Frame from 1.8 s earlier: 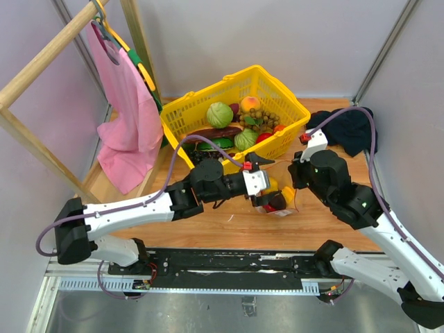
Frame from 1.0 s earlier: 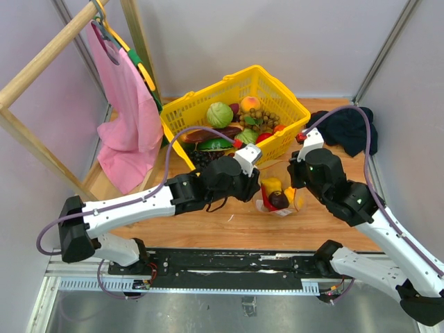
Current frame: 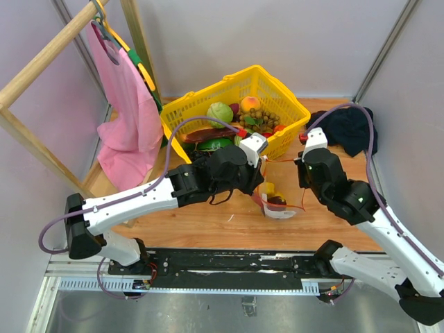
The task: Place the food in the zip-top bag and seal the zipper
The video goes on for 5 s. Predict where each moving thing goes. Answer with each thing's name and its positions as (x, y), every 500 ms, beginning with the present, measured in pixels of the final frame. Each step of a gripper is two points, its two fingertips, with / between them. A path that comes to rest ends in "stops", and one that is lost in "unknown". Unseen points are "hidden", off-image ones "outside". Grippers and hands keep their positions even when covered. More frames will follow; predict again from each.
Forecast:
yellow bell pepper: (266, 189) (272, 186) (276, 184) (279, 187) stops
dark purple round fruit: (276, 203) (281, 201) (284, 199) (289, 200) stops
orange-yellow fruit: (277, 197) (287, 197) (293, 195) (300, 197) stops
red fruit slice: (262, 201) (269, 200) (273, 198) (277, 201) stops
robot's left gripper: (263, 179)/(263, 179) (261, 179)/(262, 180) (251, 166)/(264, 174) (222, 131)/(249, 140) (202, 115)/(226, 121) (201, 121)/(219, 136) (201, 132)/(211, 143) (208, 132)/(213, 138) (211, 129)/(221, 138) (211, 109)/(231, 119) (215, 109)/(236, 116)

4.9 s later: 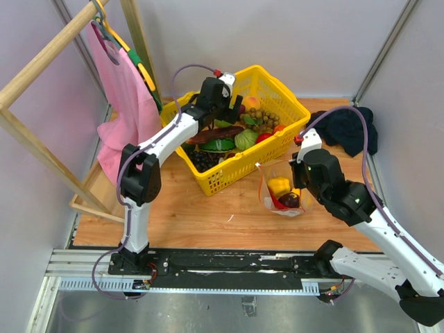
green cabbage: (221, 116) (221, 116) (221, 112) (225, 109) (247, 143) (268, 176) (275, 190) (277, 189) (278, 186) (276, 187) (273, 188)
dark purple round fruit: (289, 200) (289, 200) (289, 200) (289, 200) (289, 200) (289, 201) (288, 202) (285, 202) (282, 202) (280, 205) (278, 208)
red fruit slice: (277, 201) (277, 201) (277, 201) (277, 201) (277, 201) (277, 202) (277, 204) (275, 204) (272, 203) (269, 203) (267, 202)
robot's left gripper: (214, 107)/(235, 114) (219, 111)/(232, 115) (219, 110)/(224, 112) (222, 107)/(229, 110) (245, 139)/(251, 147) (264, 173)/(266, 183) (274, 187)/(276, 197) (275, 182)/(279, 191) (273, 175)/(279, 183) (264, 172)/(279, 185) (267, 168)/(286, 185)

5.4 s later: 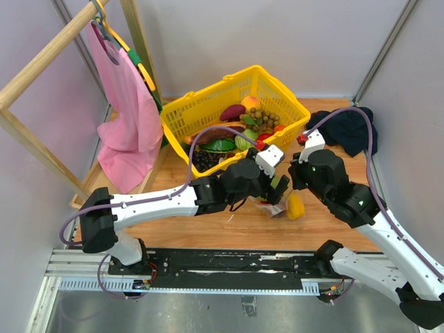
clear zip-top bag: (280, 194) (287, 194) (285, 194) (284, 194) (283, 193) (281, 189) (281, 185) (290, 188) (297, 194) (288, 194) (294, 195)
green cabbage: (272, 189) (274, 192) (271, 191) (273, 192) (274, 192) (275, 185) (278, 181) (283, 186) (287, 193) (275, 193) (281, 198)
yellow bell pepper: hidden (288, 184) (286, 185) hidden hidden hidden hidden hidden (298, 185) (288, 185) (293, 184)
dark purple round fruit: (277, 210) (284, 203) (281, 204) (281, 209) (279, 213) (276, 210) (281, 205) (297, 205) (309, 207) (291, 208) (297, 207)
orange-yellow fruit: (295, 206) (306, 200) (303, 202) (298, 205) (292, 208) (286, 207) (291, 200) (300, 197) (310, 197) (306, 202) (314, 198)
red fruit slice: (265, 202) (278, 206) (274, 206) (278, 206) (282, 206) hidden (284, 195) (284, 195) hidden hidden (291, 207)
robot's left gripper: (267, 167)/(287, 186) (260, 170)/(281, 187) (246, 184)/(265, 196) (257, 200)/(257, 200) (265, 191)/(265, 191) (264, 180)/(265, 180) (261, 175)/(261, 175) (261, 177)/(263, 179) (251, 164)/(269, 175) (223, 130)/(247, 139) (213, 131)/(235, 136)
robot's right gripper: (290, 168)/(290, 168) (291, 168)/(291, 168) (292, 168)/(292, 168) (294, 169)/(294, 169) (305, 166)/(305, 166) (305, 166)/(305, 166) (307, 164)/(307, 164) (308, 164)/(308, 164) (308, 166)/(308, 166) (305, 167)/(305, 167) (299, 168)/(299, 168)

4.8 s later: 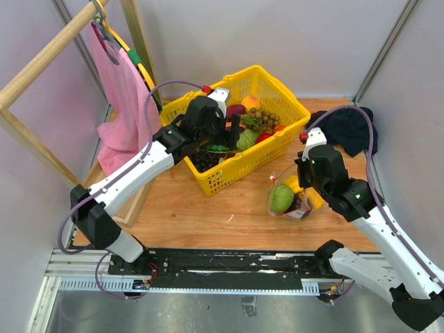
white garlic bulb: (221, 161) (221, 161) hidden hidden hidden (216, 146) (225, 143) (255, 166) (278, 190) (282, 192) (287, 193)
robot's left gripper: (215, 129)/(238, 136) (215, 147)/(232, 150) (217, 159)/(228, 161) (221, 165)/(225, 166) (221, 158)/(222, 158) (219, 141)/(220, 141) (229, 136)/(229, 137) (260, 164)/(261, 165) (282, 189)/(283, 190) (293, 187)/(293, 188) (297, 187)/(298, 188)

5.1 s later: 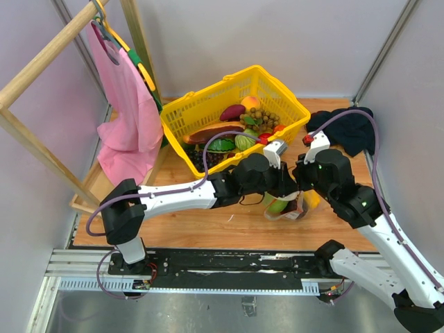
white garlic bulb: (288, 194) (289, 197) (288, 200) (285, 204) (283, 206) stops
robot's left gripper: (298, 187)/(299, 187) (298, 188)/(300, 189) (293, 190)/(302, 192) (289, 185)/(301, 189) (270, 175)/(287, 182) (245, 141)/(268, 151) (221, 126)/(241, 132) (223, 144)/(237, 147) (229, 150)/(240, 152) (230, 154)/(241, 156) (229, 154)/(243, 157)

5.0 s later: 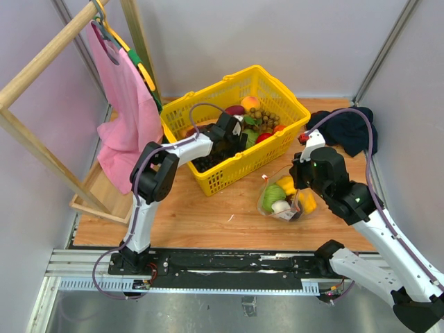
robot's left gripper: (229, 154)/(243, 157) (225, 157)/(237, 160) (224, 158)/(237, 161) (225, 160)/(229, 161) (219, 159)/(234, 162) (218, 164)/(232, 168) (219, 164)/(231, 167) (217, 150)/(230, 153) (219, 133)/(232, 135) (241, 146)/(253, 152) (271, 172)/(281, 183)

